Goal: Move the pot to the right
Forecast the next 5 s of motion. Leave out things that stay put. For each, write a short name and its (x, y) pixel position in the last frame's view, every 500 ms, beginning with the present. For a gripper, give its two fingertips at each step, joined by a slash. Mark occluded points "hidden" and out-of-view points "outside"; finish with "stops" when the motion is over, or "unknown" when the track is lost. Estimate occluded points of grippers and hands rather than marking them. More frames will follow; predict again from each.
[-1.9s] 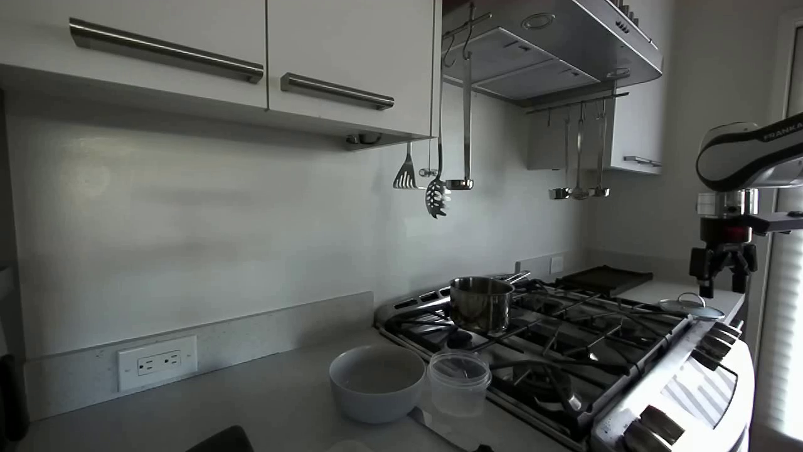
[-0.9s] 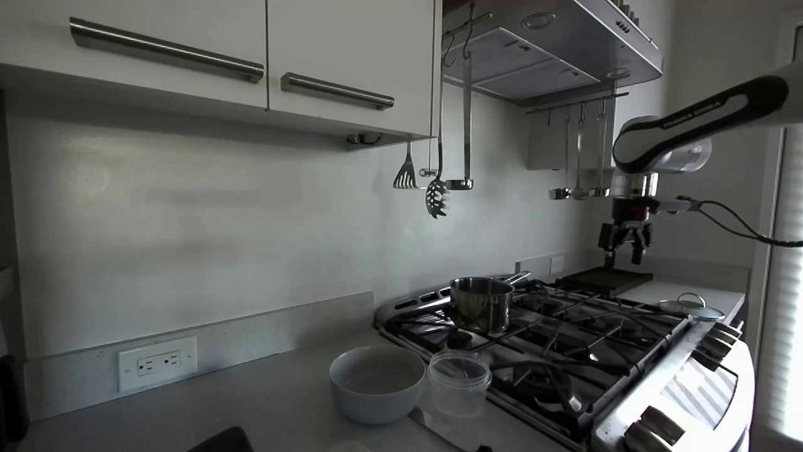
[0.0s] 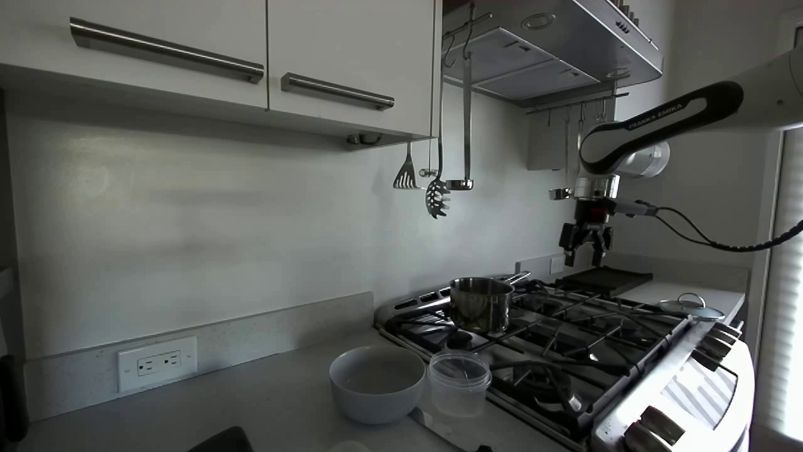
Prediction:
stainless steel saucepan: (482, 304) (482, 304) (482, 304) (482, 304) (482, 304) (482, 304) (480, 303) (480, 302) (487, 298) (498, 294) (505, 291)
gripper: (596, 266)/(571, 266) (562, 274)/(536, 274) (556, 277)/(531, 277) (547, 279)/(521, 280) (530, 283)/(503, 282) (521, 289)/(494, 288) (509, 294)/(497, 293) (504, 295)/(502, 294) (511, 293)/(509, 293) (525, 288)/(523, 288) (533, 286)/(530, 286)

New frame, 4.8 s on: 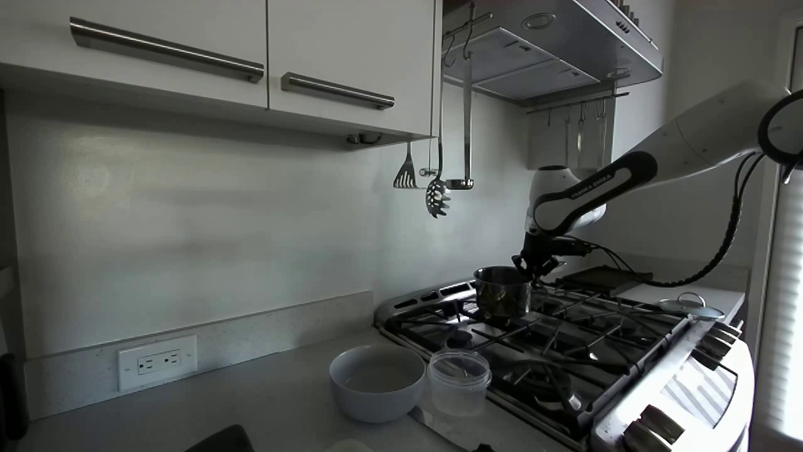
stainless steel saucepan: (504, 291) (507, 290) (508, 290) (519, 288) (531, 285) (539, 284) (543, 283) (548, 281) (555, 279) stops
gripper: (531, 286)/(529, 286) (533, 287)/(531, 287) (534, 287)/(532, 287) (543, 287)/(541, 286) (558, 287)/(556, 287) (568, 287)/(566, 287) (571, 286)/(570, 285) (574, 287)/(572, 287) (578, 288)/(577, 287) (578, 285)/(577, 285) (582, 286)/(572, 280)

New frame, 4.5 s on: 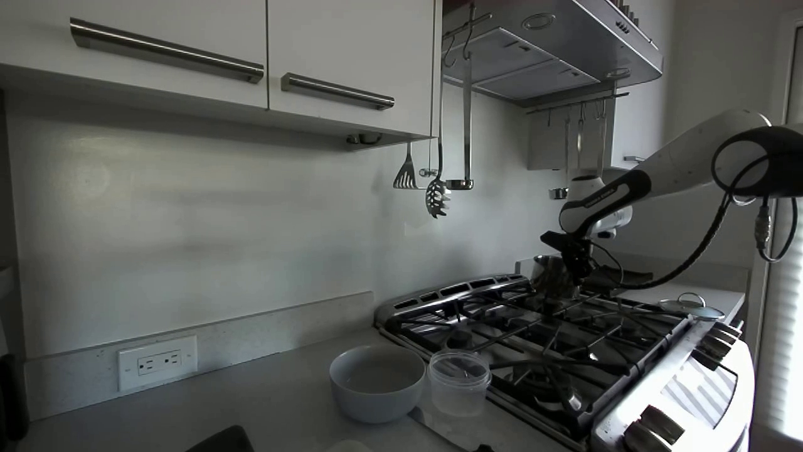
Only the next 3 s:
gripper: (578, 285)/(577, 284) (582, 286)/(572, 279) (587, 281)/(567, 269) (582, 261)/(557, 252) (574, 248)/(544, 243) (579, 238)/(548, 240) (588, 232)/(555, 236)

